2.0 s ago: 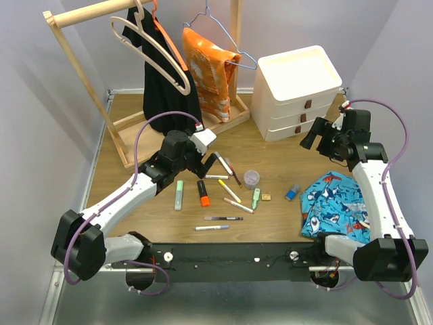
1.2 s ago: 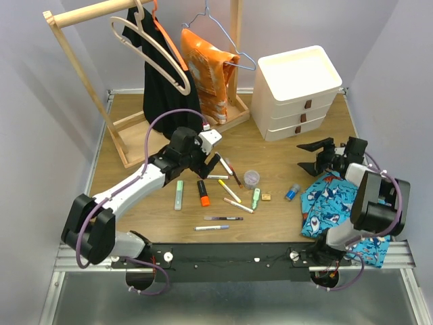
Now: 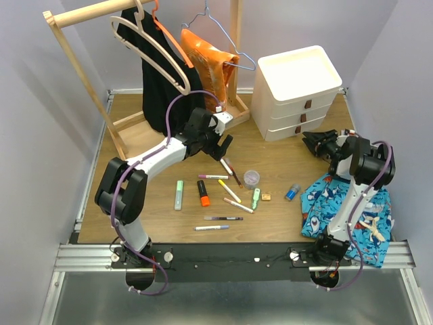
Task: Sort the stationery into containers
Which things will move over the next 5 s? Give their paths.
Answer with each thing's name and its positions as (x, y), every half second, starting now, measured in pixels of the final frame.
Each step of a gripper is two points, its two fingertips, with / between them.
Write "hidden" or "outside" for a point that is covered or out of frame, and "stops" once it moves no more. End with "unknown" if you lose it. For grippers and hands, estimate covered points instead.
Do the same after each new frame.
white drawer cabinet: (296, 93) (296, 93) (296, 93) (296, 94) (298, 99) (300, 106) stops
white bottom drawer: (292, 122) (292, 122) (292, 122) (293, 127) (299, 137) (299, 147) (300, 153) (302, 156) stops
white middle drawer: (296, 110) (296, 110) (296, 110) (295, 112) (298, 117) (299, 125) (300, 129) stops
robot's left gripper: (209, 140)/(224, 153) (207, 142)/(222, 154) (208, 144)/(223, 155) (208, 143)/(223, 155) (208, 146)/(222, 159) (207, 148)/(221, 161) (206, 149)/(221, 162) (205, 149)/(219, 162) (201, 145)/(216, 161) (197, 150)/(212, 167) (196, 151)/(210, 168)
robot's right gripper: (303, 133)/(302, 138) (297, 132)/(296, 137) (297, 129)/(297, 133) (298, 134)/(298, 134) (306, 147)/(306, 147) (307, 159)/(307, 159) (308, 169)/(308, 169) (309, 167)/(315, 172) (320, 154)/(328, 149) (280, 184)/(281, 170) (264, 192)/(266, 179)

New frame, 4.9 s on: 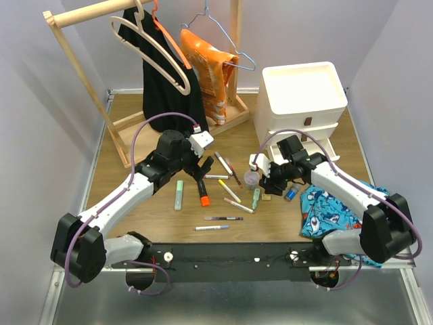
small tan eraser: (266, 197) (266, 197) hidden hidden (272, 173) hidden hidden hidden hidden (305, 156) (305, 156)
robot's left gripper: (196, 151)/(210, 168) (195, 152)/(209, 169) (194, 152)/(209, 168) (193, 152)/(208, 168) (192, 150)/(207, 167) (193, 150)/(208, 166) (193, 149)/(209, 165) (194, 149)/(209, 165) (190, 152)/(205, 168) (178, 149)/(195, 163) (176, 151)/(194, 165)
robot's right gripper: (265, 193)/(266, 180) (266, 199)/(266, 186) (265, 203)/(265, 192) (265, 200)/(265, 198) (272, 187)/(273, 184) (288, 165)/(290, 162) (287, 155)/(291, 149) (281, 168)/(284, 159) (263, 195)/(258, 185) (255, 198)/(247, 192) (259, 201)/(251, 196)

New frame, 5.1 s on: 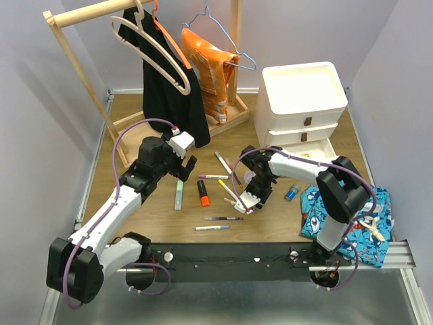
white bottom drawer: (302, 156) (302, 156) (302, 156) (302, 156) (302, 156) (302, 156) (301, 155) (299, 151) (298, 146) (296, 142) (295, 139)
robot's left gripper: (176, 151)/(194, 165) (175, 151)/(193, 165) (177, 148)/(194, 162) (179, 145)/(197, 159) (179, 145)/(197, 159) (181, 145)/(198, 158) (182, 145)/(199, 159) (183, 147)/(200, 161) (181, 145)/(198, 158) stops
robot's right gripper: (259, 202)/(251, 197) (256, 198)/(253, 195) (271, 177)/(270, 173) (284, 158)/(284, 154) (291, 158)/(290, 148) (300, 163)/(300, 163) (299, 175)/(299, 175) (298, 160)/(298, 160) (295, 156)/(295, 156) (295, 150)/(295, 150) (294, 146)/(294, 146)

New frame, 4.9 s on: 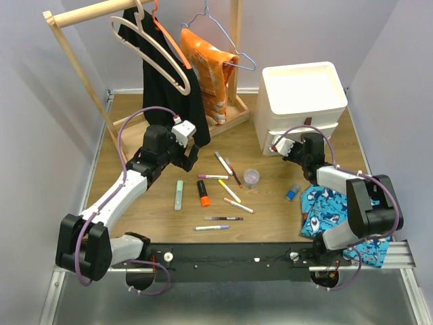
robot's left gripper: (180, 144)/(197, 157) (180, 144)/(197, 157) (186, 136)/(203, 148) (195, 132)/(211, 143) (202, 134)/(218, 146) (202, 135)/(218, 149) (204, 136)/(219, 149) (203, 138)/(218, 152) (202, 143)/(217, 157) stops
robot's right gripper: (294, 146)/(294, 146) (295, 148)/(302, 141) (288, 151)/(294, 152) (319, 149)/(318, 154) (311, 158)/(310, 161) (311, 152)/(310, 153) (317, 140)/(321, 136) (322, 126)/(331, 133) (317, 138)/(319, 147) (308, 140)/(309, 148) (305, 141)/(306, 147)

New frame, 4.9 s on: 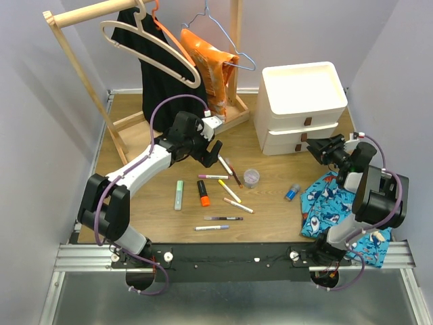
white middle drawer: (300, 129) (300, 128) (299, 131) (298, 140) (296, 146) (296, 150) stops
robot's left gripper: (203, 146)/(217, 159) (205, 146)/(219, 160) (204, 146)/(219, 160) (202, 147)/(217, 161) (201, 149)/(215, 164) (201, 149)/(215, 163) (201, 147)/(215, 162) (211, 159)/(223, 177) (228, 162)/(241, 180) (239, 164)/(251, 181) (247, 162)/(259, 179)
robot's right gripper: (306, 140)/(307, 147) (303, 137)/(303, 141) (304, 135)/(304, 135) (301, 151)/(301, 151) (298, 162)/(298, 162) (297, 169)/(297, 169) (295, 173)/(300, 176) (298, 171)/(308, 170) (308, 149)/(322, 146) (313, 142)/(329, 139) (315, 141)/(332, 139)

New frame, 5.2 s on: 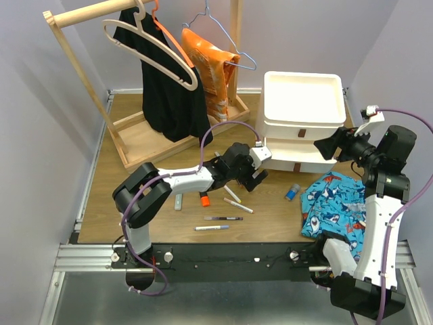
clear jar of paper clips: (251, 179) hidden hidden hidden hidden hidden hidden hidden (274, 150) (274, 150) hidden
robot's left gripper: (248, 164)/(260, 181) (247, 169)/(256, 181) (240, 171)/(246, 185) (267, 146)/(273, 162) (275, 143)/(281, 158) (278, 136)/(285, 151) (274, 136)/(283, 154) (258, 121)/(272, 143) (196, 127)/(216, 142) (189, 128)/(209, 143) (188, 131)/(208, 145)
robot's right gripper: (315, 141)/(332, 139) (315, 142)/(332, 139) (315, 143)/(332, 140) (315, 143)/(332, 141) (317, 143)/(334, 141) (316, 145)/(333, 143) (315, 146)/(332, 144) (313, 162)/(328, 149) (312, 196)/(313, 173) (314, 156)/(318, 135) (271, 128)/(277, 109)

